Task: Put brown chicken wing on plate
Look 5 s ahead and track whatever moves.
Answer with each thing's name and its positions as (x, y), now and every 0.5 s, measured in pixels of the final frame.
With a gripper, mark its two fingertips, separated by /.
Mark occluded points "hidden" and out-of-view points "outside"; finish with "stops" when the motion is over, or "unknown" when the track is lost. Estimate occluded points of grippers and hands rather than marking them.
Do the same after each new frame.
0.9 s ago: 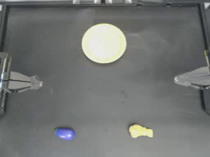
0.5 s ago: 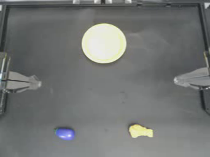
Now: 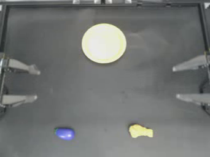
brown chicken wing: (140, 131) (140, 131) (140, 131) (140, 131) (140, 131) (140, 131) (140, 131) hidden hidden hidden (131, 84)
right gripper: (173, 69)/(177, 96) (169, 71)/(173, 97) (160, 85)/(163, 109) (152, 104)/(154, 126) (142, 117)/(143, 138) (137, 120)/(138, 140) (135, 121)/(136, 140) (136, 122)/(136, 138) (136, 124)/(136, 136) (136, 123)/(136, 133) (130, 88)/(129, 98)

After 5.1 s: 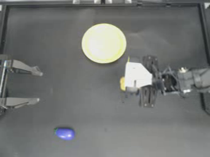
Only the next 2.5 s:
brown chicken wing: (131, 84) (122, 65) (111, 46) (107, 37) (105, 40) (103, 41)
left gripper: (42, 74)/(39, 100) (43, 75)/(40, 100) (45, 76)/(42, 100) (45, 75)/(43, 100) stops
right gripper: (128, 80)/(128, 90) (121, 60)/(120, 70) (110, 42)/(109, 52) (105, 33)/(104, 42) (103, 36)/(102, 45) (102, 37)/(100, 45)

